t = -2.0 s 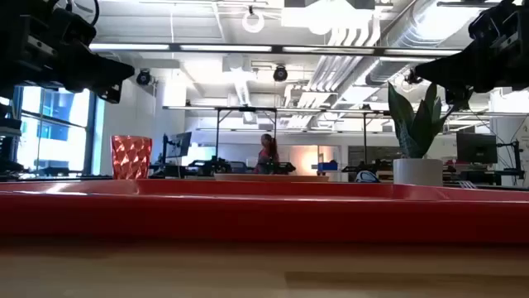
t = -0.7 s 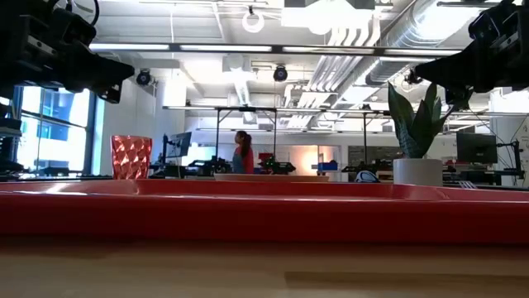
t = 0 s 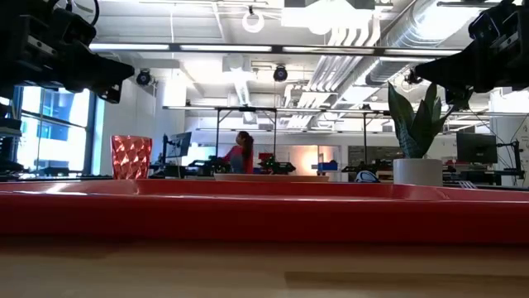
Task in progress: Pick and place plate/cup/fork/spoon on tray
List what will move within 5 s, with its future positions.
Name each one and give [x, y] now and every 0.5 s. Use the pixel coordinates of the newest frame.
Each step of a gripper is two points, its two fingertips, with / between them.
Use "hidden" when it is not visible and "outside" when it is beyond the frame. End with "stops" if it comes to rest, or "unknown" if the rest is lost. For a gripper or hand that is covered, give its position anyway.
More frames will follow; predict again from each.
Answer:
robot's left gripper: [132, 71]/[132, 71] [132, 71]/[132, 71] [132, 71]/[132, 71] [134, 53]/[134, 53] [131, 27]/[131, 27] [133, 43]/[133, 43] [134, 58]/[134, 58] [138, 72]/[138, 72] [145, 88]/[145, 85] [147, 93]/[146, 87] [147, 97]/[147, 90]
robot's right gripper: [415, 74]/[415, 74] [415, 74]/[415, 74] [415, 74]/[415, 74] [415, 74]/[415, 74] [413, 63]/[413, 63] [414, 77]/[414, 77] [392, 85]/[392, 85] [325, 77]/[325, 77] [275, 118]/[275, 118] [242, 138]/[243, 137] [295, 163]/[305, 160]

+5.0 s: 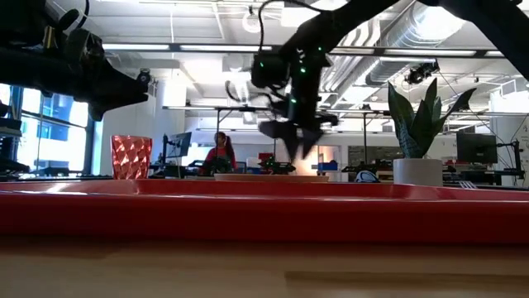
red plastic tray: [271, 211] [271, 211] [271, 211] [271, 215] [271, 223] [271, 223] [271, 223] [272, 220] [276, 212] [279, 208] [281, 205]
pink plate: [272, 180] [272, 180] [280, 171] [278, 170] [282, 139] [287, 175] [309, 184] [313, 185] [318, 183] stops
robot's left gripper: [147, 97]/[147, 90] [148, 92]/[148, 85] [149, 87]/[149, 80] [149, 74]/[150, 68] [148, 73]/[149, 67] [148, 76]/[150, 70] [148, 76]/[150, 70] [148, 76]/[150, 69] [148, 75]/[150, 69] [148, 84]/[150, 79] [153, 80]/[153, 74]
robot's right gripper: [295, 163]/[305, 160] [320, 175]/[330, 171] [324, 189]/[330, 187] [319, 159]/[319, 159] [323, 104]/[323, 104] [336, 151]/[336, 151] [337, 159]/[342, 162] [328, 182]/[338, 184] [325, 189]/[333, 189] [316, 154]/[324, 155] [346, 137]/[354, 137]

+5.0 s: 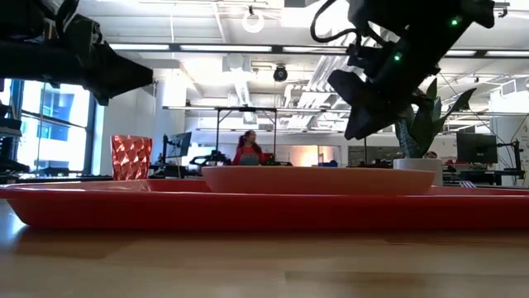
robot's left gripper: [153, 80]/[153, 74] [148, 104]/[152, 100] [157, 94]/[163, 93] [176, 119]/[181, 118] [187, 113]/[192, 113] [182, 103]/[186, 103] [153, 93]/[158, 94] [128, 59]/[135, 59] [115, 58]/[122, 57] [117, 63]/[123, 62] [123, 72]/[129, 70]
robot's right gripper: [346, 137]/[354, 137] [337, 126]/[344, 127] [336, 127]/[344, 128] [329, 113]/[337, 115] [312, 100]/[319, 102] [257, 88]/[264, 92] [214, 84]/[225, 88] [151, 92]/[164, 94] [168, 117]/[181, 122] [216, 121]/[229, 118] [299, 131]/[314, 130]

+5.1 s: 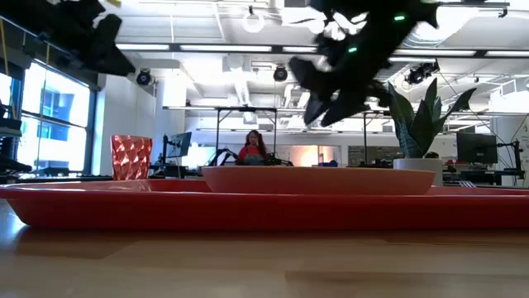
faceted copper cup: [131, 160] [131, 160] [131, 160] [131, 160] [129, 160] [127, 159] [125, 159] [128, 159] [138, 158] [156, 145] [187, 114]
robot's left gripper: [130, 73]/[136, 71] [144, 98]/[155, 98] [149, 122]/[160, 123] [146, 129]/[159, 127] [135, 146]/[148, 147] [136, 126]/[147, 129] [128, 132]/[139, 135] [128, 152]/[138, 155] [128, 165]/[133, 166] [158, 156]/[158, 156] [195, 119]/[195, 119]
robot's right gripper: [305, 122]/[320, 125] [335, 99]/[348, 107] [340, 99]/[351, 108] [340, 101]/[351, 110] [343, 105]/[353, 114] stops

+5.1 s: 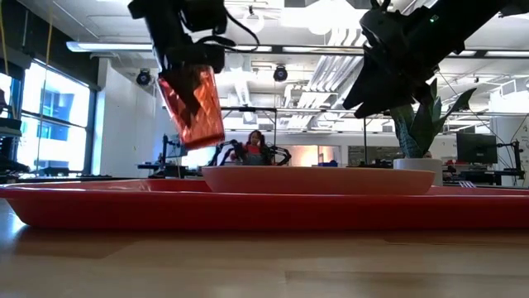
faceted copper cup: [193, 108] [175, 151] [183, 154] stops
silver fork: [479, 190] [479, 190] [479, 190] [479, 190] [479, 190] [479, 190] [479, 190] [479, 190] [479, 190] [485, 190] [472, 167]
robot's left gripper: [195, 125]/[195, 125] [177, 167]/[177, 167] [185, 163]/[185, 164] [201, 138]/[200, 137] [199, 125]/[196, 126] [195, 71]/[197, 65] [151, 62]/[149, 52] [113, 55]/[106, 51] [129, 75]/[103, 68] [109, 132]/[72, 132] [121, 172]/[103, 178]
robot's right gripper: [345, 107]/[355, 116] [350, 106]/[359, 116] [354, 104]/[363, 115] [355, 105]/[364, 115] [355, 105]/[364, 116] [348, 98]/[358, 109] [307, 77]/[317, 93] [272, 80]/[285, 98] [453, 122]/[473, 119] [525, 213]/outside [523, 204]/[527, 204]

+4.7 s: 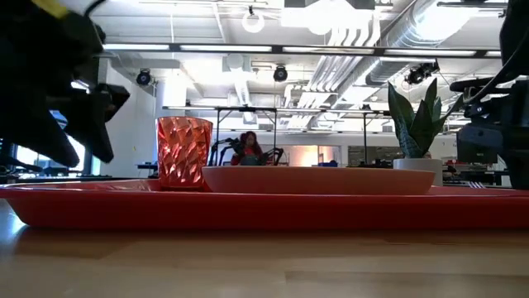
pink plate: [318, 182] [318, 182] [318, 182] [318, 182] [311, 182] [272, 181] [257, 181] stops
silver fork: [489, 190] [460, 152] [432, 140] [406, 166] hidden [392, 193] stops
robot's left gripper: [108, 159]/[78, 164] [125, 173]/[109, 179] [133, 149]/[120, 154] [104, 151]/[89, 157] [88, 151]/[70, 157] [50, 142]/[30, 147] outside outside outside outside outside
robot's right gripper: [524, 210]/outside [517, 192]/[517, 192] [424, 122]/[425, 122] [423, 178]/[423, 178] [396, 183]/[408, 185] [363, 161]/[376, 165] [252, 44]/[263, 57] [225, 30]/[238, 47] outside/[253, 4] stops

